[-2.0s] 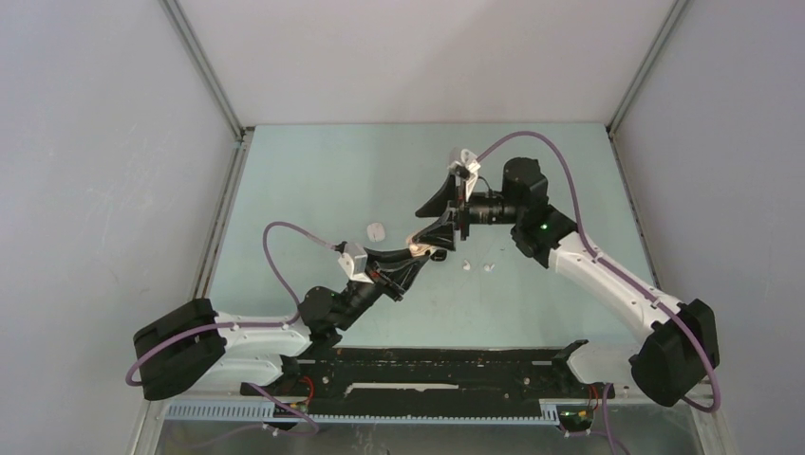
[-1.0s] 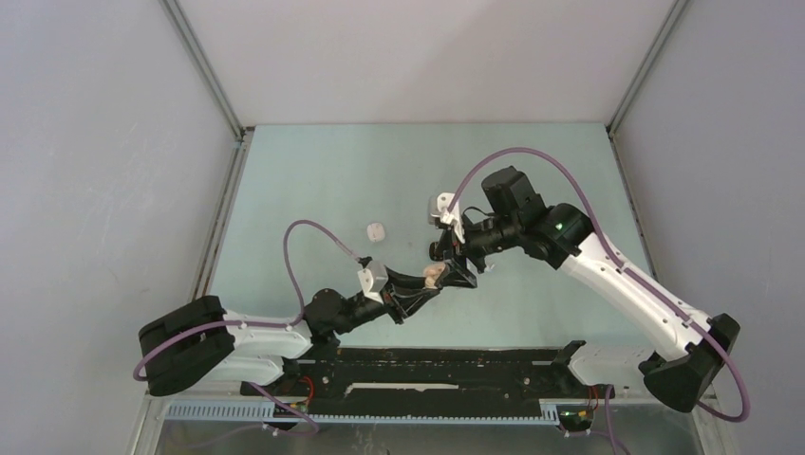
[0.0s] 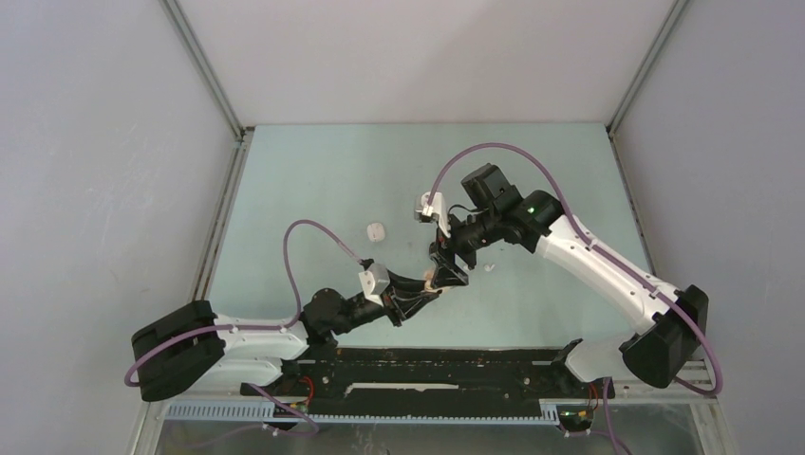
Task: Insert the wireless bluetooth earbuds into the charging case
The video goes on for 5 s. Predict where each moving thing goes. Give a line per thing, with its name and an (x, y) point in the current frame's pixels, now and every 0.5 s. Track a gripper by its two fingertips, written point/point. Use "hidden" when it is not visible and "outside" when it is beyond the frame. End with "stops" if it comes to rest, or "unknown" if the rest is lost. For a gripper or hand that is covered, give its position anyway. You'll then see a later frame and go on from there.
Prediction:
robot's left gripper: (435, 286)/(438, 292) (435, 287)/(438, 293) (436, 288)/(438, 294) (435, 288)/(438, 294) (436, 289)/(438, 295) (436, 290)/(438, 296) (435, 290)/(439, 295) (426, 273)/(430, 277) (426, 287)/(431, 289) (437, 286)/(444, 288) (416, 281)/(434, 285)
robot's right gripper: (432, 284)/(433, 257) (435, 285)/(436, 258) (434, 285)/(434, 258) (433, 287)/(433, 262) (435, 288)/(435, 262) (440, 297)/(437, 271) (458, 306)/(452, 275) (491, 241)/(515, 224) (490, 241)/(511, 226) (489, 246)/(509, 229) (489, 248)/(508, 231)

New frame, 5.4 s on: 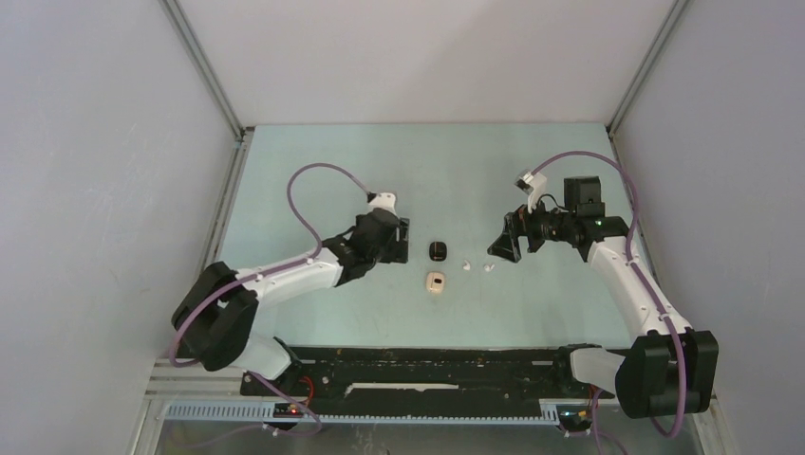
white charging case: hidden (375, 231) hidden hidden hidden hidden hidden hidden hidden hidden (428, 308)
robot's left gripper: (378, 244)/(405, 247) (365, 224)/(391, 223) (373, 236)/(390, 236) (380, 260)/(394, 262) (401, 306)/(416, 311) (389, 292)/(417, 301) (343, 290)/(371, 287) stops
robot's right gripper: (488, 249)/(507, 232) (488, 250)/(507, 231) (489, 251)/(507, 232) (488, 253)/(506, 234) (483, 258)/(500, 238) (478, 264)/(493, 242) (436, 308)/(436, 285) (422, 321)/(419, 300) (413, 314)/(411, 298) (416, 317)/(414, 297) (422, 308)/(423, 283)

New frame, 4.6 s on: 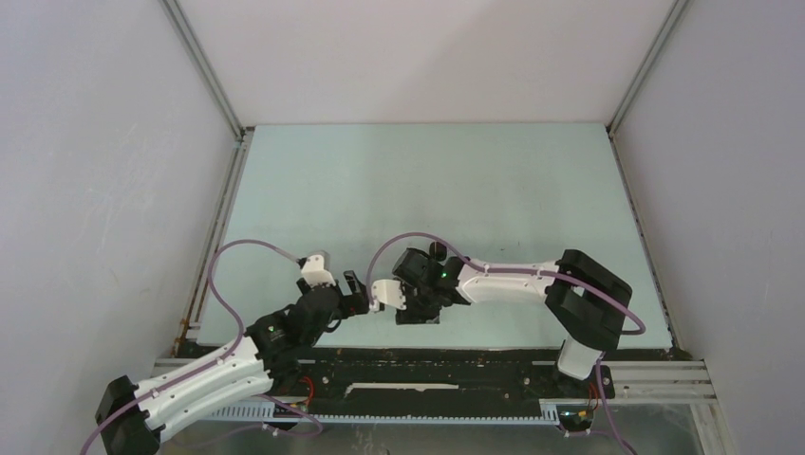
pale pink charging case: hidden hidden (435, 284) hidden hidden hidden hidden hidden hidden (463, 288) (463, 288)
white charging case: hidden (428, 308) (429, 307) (452, 309) (456, 310) (453, 311) (453, 313) (452, 315) (456, 323) stops
robot's left gripper: (338, 293)/(369, 289) (338, 291)/(368, 286) (335, 292)/(366, 288) (335, 292)/(366, 287) (336, 291)/(367, 286) (338, 290)/(368, 285) (339, 293)/(369, 288) (380, 288)/(399, 301) (435, 304)/(441, 335) (453, 315)/(454, 336) (458, 324)/(458, 336)
robot's right gripper: (420, 318)/(418, 297) (423, 302)/(428, 278) (415, 300)/(425, 275) (440, 311)/(447, 283) (445, 309)/(453, 281) (456, 316)/(462, 298) (457, 319)/(462, 305) (459, 325)/(461, 313) (464, 334)/(461, 324) (467, 336)/(462, 326) (469, 338)/(464, 330)

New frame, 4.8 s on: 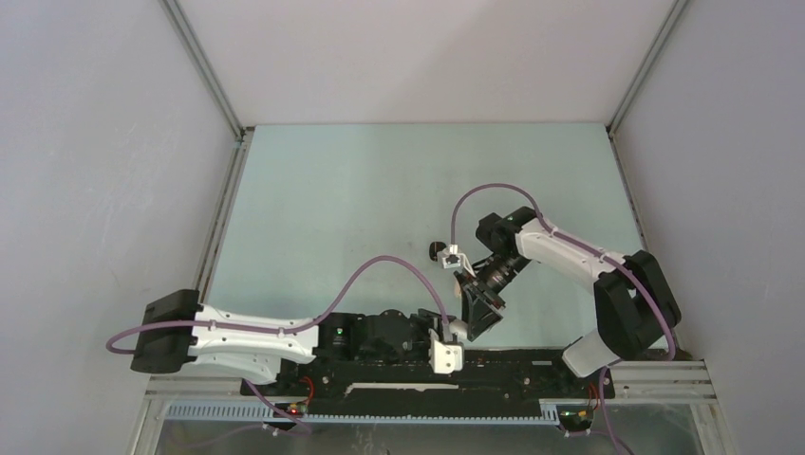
white charging case: (458, 328) (444, 322) (431, 316) (434, 311) (436, 310) (438, 309) (447, 298) stops
robot's left gripper: (456, 321)/(456, 336) (453, 324)/(454, 334) (426, 315)/(429, 322) (430, 314)/(433, 321) (434, 312)/(437, 319) (435, 311)/(437, 318) (430, 296)/(441, 320) (435, 302)/(444, 326) (450, 313)/(456, 334) (449, 304)/(453, 321) (453, 303)/(457, 316)
robot's right gripper: (468, 337)/(463, 328) (470, 330)/(465, 321) (470, 292)/(471, 271) (446, 310)/(443, 290) (445, 321)/(441, 303) (443, 318)/(441, 308) (451, 303)/(450, 295) (454, 302)/(453, 294) stops

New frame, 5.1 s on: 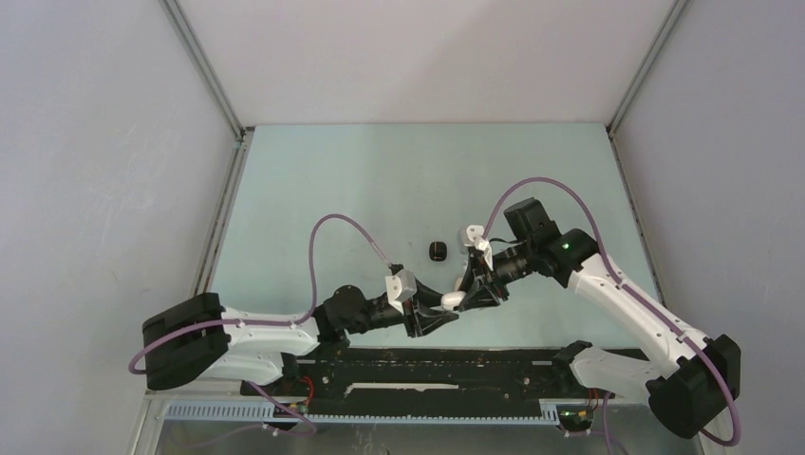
robot's left gripper: (454, 300)/(458, 313) (457, 299)/(460, 312) (456, 297)/(460, 310) (455, 296)/(459, 308) (455, 296)/(458, 306) (456, 300)/(458, 307) (454, 305)/(456, 312) (454, 305)/(456, 312) (452, 306)/(453, 313) (441, 309)/(442, 315) (442, 310)/(444, 316)
robot's right gripper: (457, 307)/(455, 298) (457, 306)/(455, 298) (458, 306)/(456, 297) (458, 305)/(456, 296) (458, 303)/(456, 295) (457, 304)/(454, 287) (454, 305)/(451, 284) (456, 288)/(457, 271) (470, 262)/(476, 249) (464, 283)/(466, 262) (454, 311)/(450, 288)

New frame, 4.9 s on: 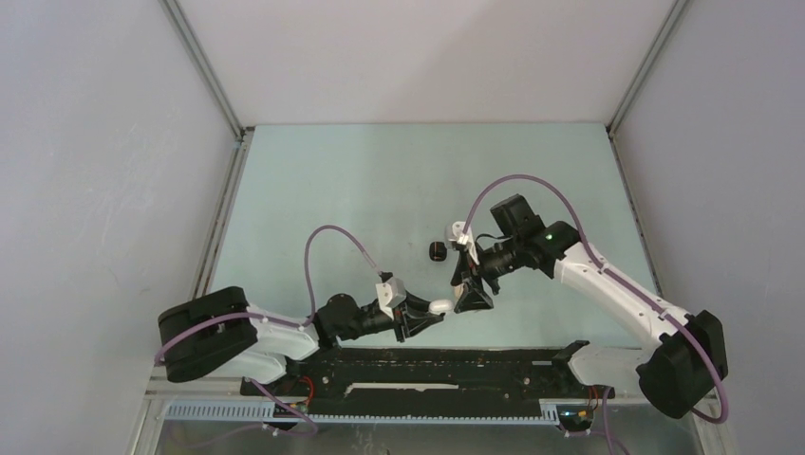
white charging case: (441, 307) (441, 307) (442, 307) (437, 304) (432, 302) (428, 302) (425, 302) stops
robot's left gripper: (441, 309)/(443, 315) (443, 311)/(445, 317) (444, 315)/(446, 321) (441, 311)/(443, 317) (431, 309)/(434, 316) (428, 309)/(431, 315) stops
robot's right gripper: (454, 309)/(451, 285) (451, 309)/(449, 288) (453, 297)/(452, 278) (469, 260)/(472, 253) (470, 258)/(478, 251) (480, 252)/(487, 247) (492, 254)/(499, 248) (491, 264)/(498, 258) (488, 272)/(494, 265) (486, 281)/(492, 274) (485, 281)/(491, 274)

